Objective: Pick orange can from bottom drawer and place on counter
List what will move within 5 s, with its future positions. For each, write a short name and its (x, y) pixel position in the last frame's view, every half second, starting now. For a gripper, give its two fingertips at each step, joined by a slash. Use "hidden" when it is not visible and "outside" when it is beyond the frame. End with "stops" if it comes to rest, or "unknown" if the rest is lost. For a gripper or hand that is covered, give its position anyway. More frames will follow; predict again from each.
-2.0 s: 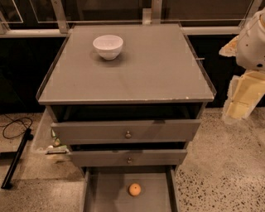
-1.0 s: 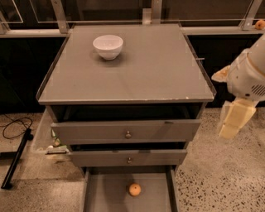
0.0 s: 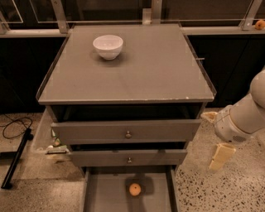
robot gripper: (201, 116)/(210, 171) (197, 119)/(206, 173) (190, 129)/(197, 181) (184, 139)/(188, 188) (181, 145)/(185, 193) (179, 151)/(183, 198) (172, 159)/(173, 206) (161, 167)/(162, 210) (158, 170)/(158, 210) (157, 173)/(156, 210) (153, 177)/(153, 210)

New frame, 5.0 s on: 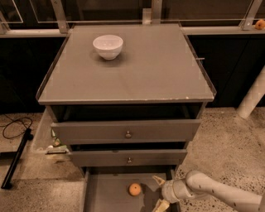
robot gripper: (153, 177)/(153, 210) (151, 176)/(150, 210) (148, 175)/(147, 210) (146, 175)/(144, 210) (144, 174)/(142, 209) (142, 173)/(140, 207) (140, 173)/(139, 207) (135, 174)/(134, 209) (132, 179)/(131, 204) (130, 183)/(130, 199) (130, 184)/(130, 198)

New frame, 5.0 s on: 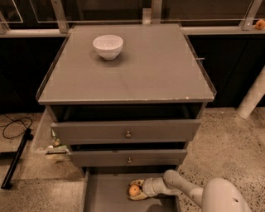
orange fruit: (135, 190) (135, 190) (139, 189) (146, 186) (155, 182) (162, 176) (167, 171) (169, 170) (171, 167) (171, 165) (170, 164)
robot gripper: (130, 184)/(130, 198) (131, 183)/(131, 197) (134, 182)/(134, 196) (141, 178)/(142, 194) (149, 174)/(150, 190) (156, 168)/(157, 185) (161, 162)/(161, 179) (163, 160)/(164, 179) (163, 157)/(165, 178) (163, 155)/(165, 176) (162, 154)/(165, 175)

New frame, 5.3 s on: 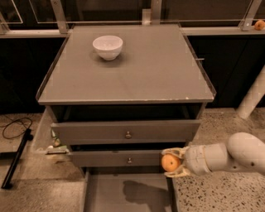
orange fruit: (170, 163) (170, 160) (170, 159) (170, 159) (170, 159) (171, 159) (171, 158) (172, 158) (173, 158) (173, 157) (174, 156)
robot gripper: (162, 152)/(164, 174) (161, 150)/(163, 171) (160, 149)/(163, 171) (161, 149)/(164, 171) (161, 149)/(164, 170) (162, 148)/(164, 170) (162, 148)/(165, 170) (163, 148)/(166, 170) (164, 147)/(166, 169) (164, 146)/(166, 169) (165, 145)/(168, 168)

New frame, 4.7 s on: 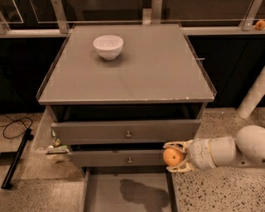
orange fruit: (173, 157) (176, 155) (179, 153) (180, 153) (183, 152) (191, 150) (191, 144) (187, 125) (187, 120) (180, 112) (179, 109)
robot gripper: (164, 146)/(166, 169) (166, 144)/(169, 167) (169, 141)/(172, 165) (170, 141)/(173, 165) (173, 140)/(176, 165) (179, 137)/(183, 163) (179, 132)/(183, 158) (175, 114)/(180, 139) (174, 109)/(179, 134) (168, 101)/(173, 125) (167, 99)/(173, 122)

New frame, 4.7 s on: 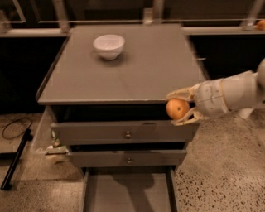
orange fruit: (178, 109) (179, 109) (181, 109) (182, 104) (185, 77) (185, 54) (182, 50) (179, 49) (173, 53) (167, 57) (162, 65)
robot gripper: (166, 99)/(171, 123) (167, 99)/(173, 122) (169, 99)/(175, 122) (170, 94)/(176, 117) (172, 68)/(179, 92) (171, 45)/(180, 70) (168, 41)/(177, 66) (165, 40)/(173, 64) (161, 44)/(168, 67) (157, 49)/(163, 70) (154, 56)/(157, 76)

